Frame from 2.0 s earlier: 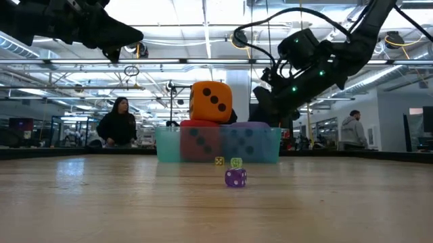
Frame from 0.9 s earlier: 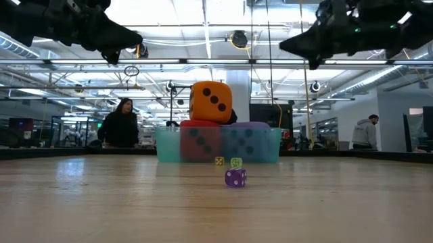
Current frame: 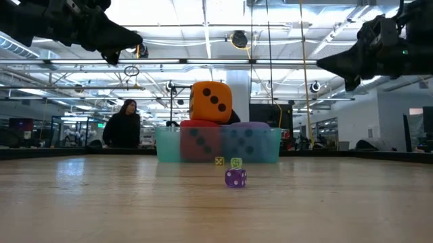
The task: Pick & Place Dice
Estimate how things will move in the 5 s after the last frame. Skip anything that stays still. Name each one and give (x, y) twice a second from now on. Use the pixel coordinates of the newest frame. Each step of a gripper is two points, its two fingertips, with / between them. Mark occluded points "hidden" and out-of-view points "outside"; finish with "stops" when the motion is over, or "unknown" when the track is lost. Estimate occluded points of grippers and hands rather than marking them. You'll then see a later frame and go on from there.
robot's left gripper: (143, 39)/(141, 37) (152, 66)/(151, 64) (185, 112)/(184, 111) (216, 141)/(215, 142) (219, 147)/(218, 151) (205, 145)/(205, 155) (209, 151)/(206, 158) (218, 146)/(216, 151) (222, 160)/(218, 165) (222, 165)/(219, 168) (221, 159)/(221, 160)
robot's right gripper: (320, 69)/(320, 69) (322, 86)/(322, 86) (325, 94)/(325, 94) (327, 104)/(327, 104) (327, 100)/(327, 100) stops

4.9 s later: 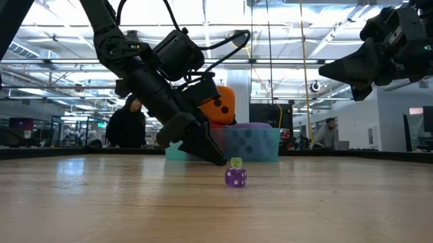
robot's left gripper: (222, 164)/(221, 165) (204, 86)/(203, 86) (149, 43)/(149, 42) (133, 56)/(133, 55) (136, 59)/(136, 58) (177, 78)/(178, 77) (181, 133)/(181, 134) (180, 134)/(181, 138) (173, 71)/(176, 74) (143, 33)/(142, 33) (140, 53)/(140, 53)

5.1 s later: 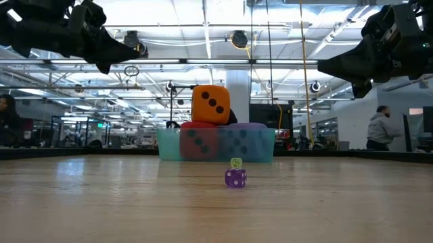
robot's left gripper: (140, 54)/(140, 53) (141, 53)/(141, 53) (154, 65)/(153, 63) (198, 83)/(183, 67) (250, 156)/(235, 151) (236, 180)/(222, 179) (235, 175)/(232, 175) (226, 41)/(225, 39) (164, 50)/(164, 48) (147, 72)/(147, 70) (160, 74)/(161, 73)

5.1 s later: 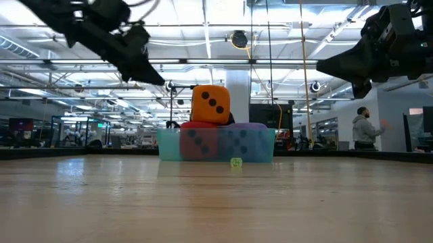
robot's left gripper: (164, 82)/(165, 81) (175, 126)/(176, 126) (178, 129)/(178, 130) (179, 128)/(177, 132) (179, 127)/(177, 131) (178, 129)/(178, 130) (185, 67)/(185, 67) (199, 53)/(198, 51) (221, 118)/(221, 115) (242, 156)/(246, 158) (238, 171)/(242, 175)

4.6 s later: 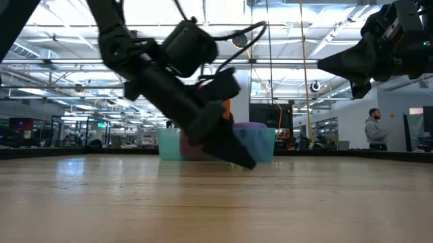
robot's left gripper: (247, 162)/(252, 165) (235, 174)/(239, 179) (221, 170)/(221, 171) (228, 166)/(228, 165) (232, 162)/(233, 161) (234, 158)/(234, 159) (241, 162)/(239, 164) (233, 177)/(233, 180) (226, 186)/(225, 187) (216, 98)/(214, 98) (148, 42)/(147, 40)

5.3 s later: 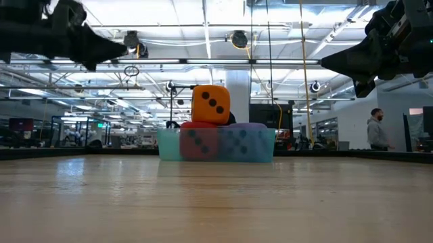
translucent teal bin: (216, 144) (216, 144) (216, 144) (211, 144) (206, 144) (209, 144) stops
large purple die: (243, 142) (243, 142) (243, 142) (239, 142) (234, 142) (236, 142) stops
robot's left gripper: (129, 50)/(128, 48) (126, 61)/(125, 59) (140, 59)/(140, 58) (173, 109)/(173, 109) (174, 142)/(173, 143) (175, 128)/(176, 133) (177, 100)/(178, 102) (147, 46)/(147, 46) (120, 41)/(120, 41) (116, 65)/(116, 65) (116, 73)/(116, 73)
robot's right gripper: (327, 87)/(327, 87) (327, 87)/(327, 87) (326, 84)/(326, 84) (325, 82)/(325, 82) (326, 83)/(326, 83) (326, 83)/(326, 83) (326, 84)/(326, 84) (326, 85)/(326, 85) (327, 78)/(327, 78) (331, 90)/(331, 90) (329, 95)/(329, 95)

